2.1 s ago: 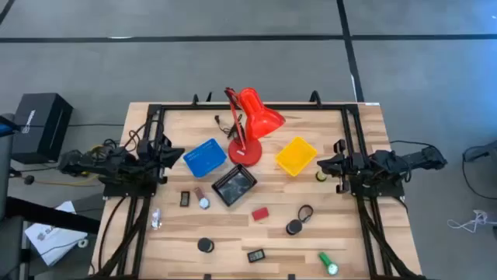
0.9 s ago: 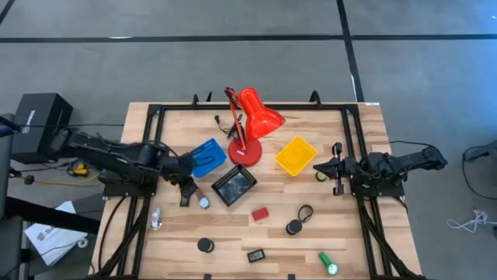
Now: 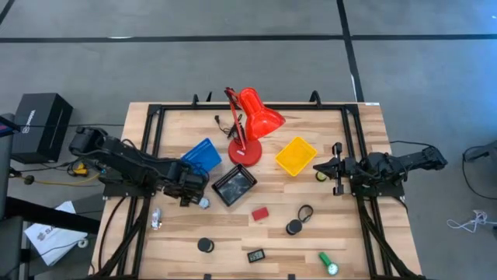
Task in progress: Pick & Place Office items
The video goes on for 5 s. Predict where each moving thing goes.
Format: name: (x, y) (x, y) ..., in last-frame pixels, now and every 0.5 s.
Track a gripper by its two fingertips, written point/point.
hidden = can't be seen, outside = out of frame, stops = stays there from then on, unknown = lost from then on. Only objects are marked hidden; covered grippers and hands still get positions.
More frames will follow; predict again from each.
robot's left gripper: (178, 198)/(186, 201) (180, 197)/(188, 199) (177, 202)/(186, 203) (179, 198)/(188, 199) (180, 199)/(189, 201) (180, 199)/(187, 201) (185, 199)/(188, 199) (193, 162)/(195, 163) (197, 149)/(199, 150) (198, 155)/(200, 157) (199, 153)/(201, 155)

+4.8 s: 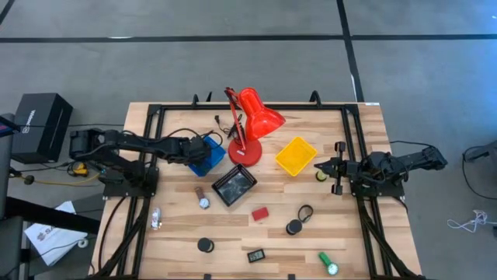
robot's left gripper: (199, 155)/(201, 157) (199, 151)/(204, 155) (202, 152)/(206, 155) (205, 148)/(209, 151) (209, 146)/(212, 149) (211, 145)/(214, 148) (213, 143)/(216, 147) (215, 142)/(218, 145) stops
robot's right gripper: (314, 165)/(314, 165) (314, 165)/(314, 165) (314, 165)/(314, 165) (314, 165)/(314, 165) (314, 163)/(314, 163) (323, 159)/(323, 159) (327, 166)/(327, 166) (300, 172)/(300, 172) (292, 195)/(289, 188) (308, 221)/(305, 215) (310, 219)/(307, 213)

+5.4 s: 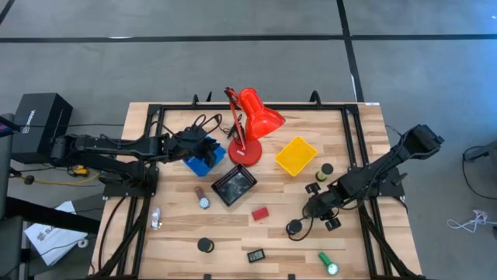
black wristwatch: (308, 212) (306, 211) (304, 210) hidden hidden (294, 153) (294, 155) (296, 156) (300, 156) stops
robot's left gripper: (217, 141)/(220, 144) (217, 140)/(220, 144) (217, 140)/(220, 143) (217, 140)/(221, 143) (218, 140)/(221, 143) (218, 140)/(221, 143) (218, 140)/(221, 143) (218, 139)/(221, 143) (218, 140)/(221, 143) (219, 142)/(222, 146) (221, 151)/(224, 155)
robot's right gripper: (314, 217)/(311, 211) (312, 217)/(311, 215) (307, 208)/(306, 207) (296, 178)/(296, 177) (297, 147)/(298, 146) (297, 158)/(298, 157) (299, 161)/(301, 159) (300, 163)/(303, 158) (301, 157)/(304, 151) (300, 173)/(300, 165) (303, 181)/(302, 173)

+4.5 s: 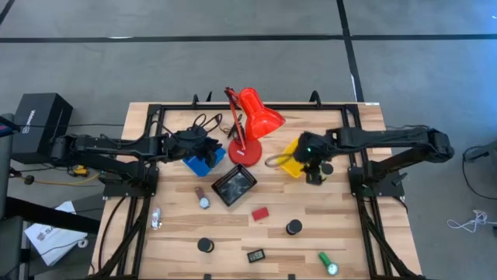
yellow hourglass with black caps: (324, 173) hidden (324, 173) (324, 173) (324, 173) (324, 173) (321, 174) (297, 182) (276, 187) (271, 187) (271, 186)
robot's right gripper: (300, 171)/(300, 164) (303, 181)/(302, 173) (308, 172)/(308, 162) (319, 175)/(321, 162) (323, 174)/(326, 162) (325, 174)/(327, 164) (321, 177)/(323, 168) (298, 184)/(297, 174) (276, 189)/(274, 179) (270, 189)/(268, 178) (272, 189)/(269, 177)

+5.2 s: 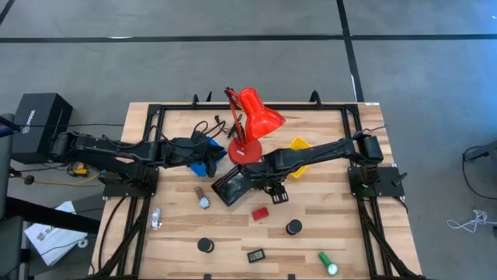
robot's left gripper: (225, 148)/(227, 152) (225, 148)/(227, 152) (225, 153)/(227, 157) (226, 161)/(228, 165) (247, 164)/(248, 170) (262, 173)/(263, 178) (271, 175)/(272, 181) (270, 165)/(271, 171) (279, 172)/(279, 188) (278, 176)/(278, 192) (277, 175)/(277, 192)
robot's right gripper: (274, 189)/(271, 177) (280, 187)/(277, 175) (288, 185)/(286, 172) (289, 178)/(290, 165) (289, 164)/(292, 152) (287, 161)/(291, 150) stops

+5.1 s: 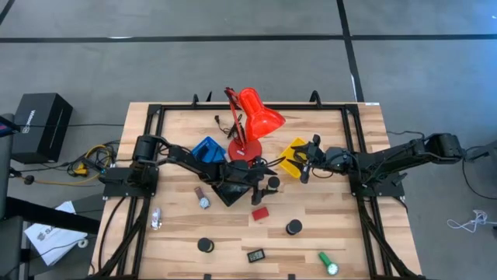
yellow hourglass with black caps: (273, 185) (273, 184) (269, 178) (266, 171) (242, 168) (230, 174) (221, 183) stops
robot's left gripper: (277, 176)/(277, 192) (276, 173)/(277, 189) (276, 174)/(277, 185) (269, 162)/(270, 172) (247, 155)/(248, 167) (228, 171)/(230, 181) (223, 176)/(224, 187) (222, 174)/(225, 186) (224, 163)/(228, 176) (226, 168)/(229, 181) (226, 168)/(229, 181)
robot's right gripper: (286, 159)/(290, 148) (286, 159)/(290, 148) (287, 160)/(291, 149) (288, 161)/(292, 150) (288, 165)/(292, 155) (288, 171)/(291, 161) stops

